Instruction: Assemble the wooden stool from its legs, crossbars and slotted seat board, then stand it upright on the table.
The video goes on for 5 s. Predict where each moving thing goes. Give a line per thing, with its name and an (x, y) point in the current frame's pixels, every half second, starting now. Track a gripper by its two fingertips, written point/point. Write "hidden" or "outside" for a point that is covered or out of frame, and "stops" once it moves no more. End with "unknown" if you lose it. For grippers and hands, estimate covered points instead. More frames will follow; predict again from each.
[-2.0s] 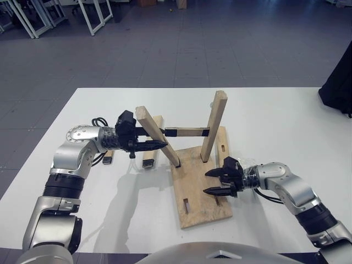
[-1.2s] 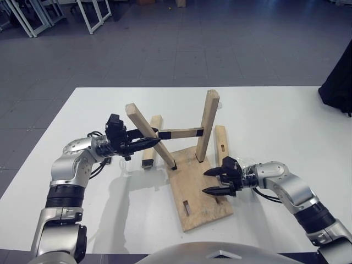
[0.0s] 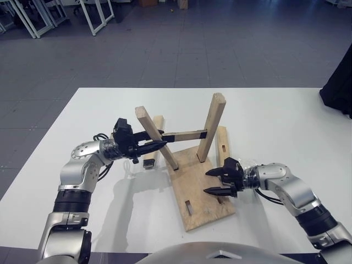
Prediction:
slotted wooden seat board: (199, 186) (200, 187) (203, 187) (207, 188) (212, 189) (212, 189) (212, 189) (212, 187) (213, 182) (208, 177) (203, 175)
wooden stool leg: (158, 139) (159, 139) (163, 140) (169, 141) (174, 143) (174, 143) (174, 143) (175, 142) (176, 139) (172, 128) (175, 122)
wooden stool leg: (211, 128) (212, 128) (215, 128) (221, 128) (226, 129) (226, 129) (225, 130) (225, 128) (225, 124) (222, 119) (225, 119)
wooden crossbar with black ends: (184, 136) (186, 136) (189, 137) (195, 139) (201, 142) (201, 142) (201, 141) (201, 140) (201, 137) (198, 129) (200, 126)
left gripper: (164, 131)/(167, 142) (165, 131)/(168, 142) (169, 133)/(173, 144) (175, 135)/(180, 146) (180, 136)/(186, 147) (180, 136)/(186, 147) (181, 136)/(186, 147) (181, 134)/(187, 146) (182, 132)/(188, 143) (170, 127)/(180, 143) (153, 117)/(167, 130)
right gripper: (203, 190)/(205, 174) (188, 112)/(197, 88) (180, 128)/(183, 104) (194, 111)/(202, 90) (217, 82)/(238, 64) (210, 94)/(230, 80) (211, 88)/(230, 80) (211, 86)/(230, 78) (212, 83)/(230, 75) (223, 66)/(242, 61) (237, 54)/(257, 49)

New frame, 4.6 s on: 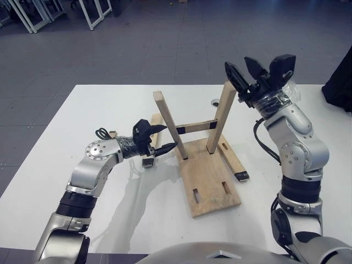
wooden stool leg: (171, 126) (175, 120) stops
wooden crossbar with black ends: (110, 147) (110, 147) (110, 147) (113, 147) (113, 146) (130, 136) (176, 145) (193, 141) (196, 143) (212, 140) (227, 137)
left gripper: (167, 127)/(178, 144) (149, 115)/(164, 127) (92, 151)/(109, 151) (102, 154)/(115, 153) (108, 148)/(114, 148) (123, 140)/(127, 141) (162, 147)/(165, 151) (179, 143)/(182, 147) (177, 146)/(180, 150) (173, 143)/(178, 146) (169, 140)/(176, 143)
right gripper: (225, 62)/(245, 57) (240, 52)/(260, 47) (254, 116)/(271, 116) (244, 115)/(261, 114) (242, 115)/(258, 114) (239, 123)/(250, 121) (218, 132)/(220, 126) (194, 128)/(199, 125) (200, 123)/(208, 121) (216, 122)/(224, 119) (231, 121)/(240, 118)

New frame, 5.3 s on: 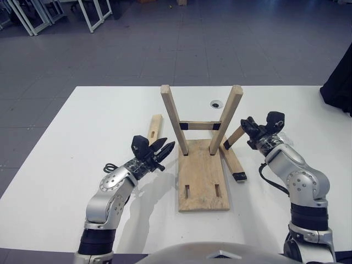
wooden stool leg: (228, 153) (234, 152) (244, 152) (251, 156) (251, 156) (251, 156) (251, 156) (251, 156) (251, 156) (251, 156) (244, 109)
wooden crossbar with black ends: (237, 135) (238, 134) (245, 136) (255, 137) (255, 137) (255, 138) (255, 138) (256, 137) (254, 138) (256, 137) (284, 102)
left gripper: (167, 138)/(175, 141) (162, 131)/(171, 135) (161, 134)/(170, 137) (158, 136)/(167, 140) (159, 138)/(167, 141) (160, 139)/(167, 142) (160, 141)/(168, 144) (155, 141)/(163, 143) (154, 143)/(163, 145) (156, 142)/(164, 145) (173, 140)/(180, 146)
right gripper: (241, 120)/(250, 117) (239, 120)/(246, 116) (244, 123)/(250, 119) (245, 134)/(256, 130) (245, 122)/(257, 119) (244, 111)/(258, 108) (244, 100)/(259, 97) (278, 101)/(294, 104) (246, 160)/(265, 158) (248, 162)/(262, 161) (245, 139)/(254, 135)

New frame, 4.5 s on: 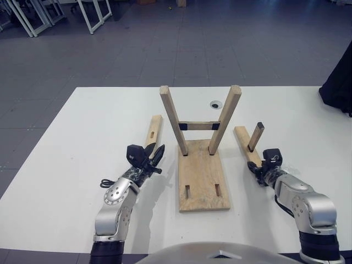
wooden stool leg: (175, 121) (175, 121) (175, 121) (175, 121) (175, 121) (175, 121) (172, 122) (166, 124) (168, 123) stops
wooden stool leg: (225, 120) (225, 120) (225, 120) (225, 120) (225, 120) (225, 120) (222, 119) (216, 118) (218, 118) stops
wooden crossbar with black ends: (200, 126) (200, 126) (200, 126) (200, 126) (200, 126) (200, 126) (197, 126) (192, 126) (194, 126) stops
wooden stool leg: (251, 156) (244, 109) (207, 129) (183, 154) (179, 156) (174, 159) (171, 162) (172, 166) (174, 171) (176, 176) (176, 176)
wooden crossbar with black ends: (256, 137) (284, 102) (254, 117) (222, 136) (215, 141) (209, 150) (205, 157) (206, 161) (209, 168) (212, 174) (213, 174)
left gripper: (156, 142)/(164, 145) (173, 140)/(180, 146) (184, 135)/(186, 144) (186, 133)/(186, 141) (183, 137)/(185, 145) (179, 143)/(182, 152) (177, 148)/(182, 159) (179, 153)/(184, 166) (182, 160)/(187, 175) (178, 162)/(184, 179) (149, 142)/(162, 159)
right gripper: (248, 162)/(262, 161) (245, 139)/(254, 135) (218, 160)/(224, 149) (198, 178)/(205, 164) (206, 176)/(212, 163) (222, 174)/(226, 163) (230, 175)/(233, 164) (227, 178)/(230, 167) (218, 185)/(222, 171) (212, 191)/(216, 174) (211, 189)/(216, 173)

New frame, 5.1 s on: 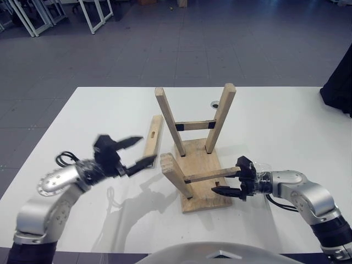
wooden stool leg: (177, 176) (177, 177) (177, 180) (178, 183) (177, 181) (179, 183) stops
wooden stool leg: (152, 141) (152, 141) (152, 141) (152, 141) (152, 141) (152, 141) (152, 141) (152, 141) (152, 141) (136, 127) (143, 121)
wooden crossbar with black ends: (213, 174) (213, 175) (214, 179) (215, 180) (214, 179) (215, 180) stops
left gripper: (143, 137)/(157, 155) (195, 84)/(214, 118) (208, 127)/(221, 164) (208, 132)/(219, 173) (170, 121)/(183, 148) (161, 131)/(174, 153) (154, 139)/(168, 152) (142, 144)/(159, 148) (141, 149)/(156, 151) (127, 141)/(140, 140) (130, 140)/(142, 141)
right gripper: (211, 189)/(216, 173) (209, 186)/(215, 170) (207, 186)/(213, 170) (206, 185)/(212, 170) (206, 185)/(211, 170) (206, 186)/(212, 170) (213, 185)/(217, 168) (216, 175)/(222, 160) (214, 170)/(222, 157) (213, 166)/(221, 154) (213, 154)/(217, 143)

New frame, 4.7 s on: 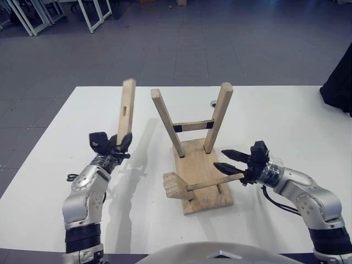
wooden stool leg: (179, 186) (179, 186) (179, 186) (179, 186) (180, 186) (183, 188) (184, 188) (171, 180) (169, 177) (171, 180) (172, 184)
wooden stool leg: (125, 118) (155, 124) (186, 129) (205, 132) (206, 134) (234, 124) (252, 150) (252, 167) (249, 166) (248, 167) (247, 168)
wooden crossbar with black ends: (216, 182) (216, 182) (216, 182) (216, 182) (217, 182) (218, 181) (219, 181) (209, 180) (206, 176) (208, 178) (209, 179)
left gripper: (117, 135)/(131, 133) (139, 143)/(150, 146) (160, 151)/(168, 159) (174, 157)/(180, 168) (175, 158)/(181, 170) (166, 138)/(170, 151) (164, 152)/(173, 164) (163, 160)/(170, 175) (164, 162)/(173, 179) (167, 163)/(177, 179) (170, 165)/(181, 179)
right gripper: (213, 163)/(221, 151) (213, 147)/(214, 137) (212, 132)/(207, 123) (211, 123)/(203, 116) (210, 126)/(204, 120) (232, 121)/(231, 113) (249, 153)/(247, 139) (249, 173)/(246, 156) (243, 175)/(240, 156) (238, 179)/(236, 158) (233, 183)/(232, 160)

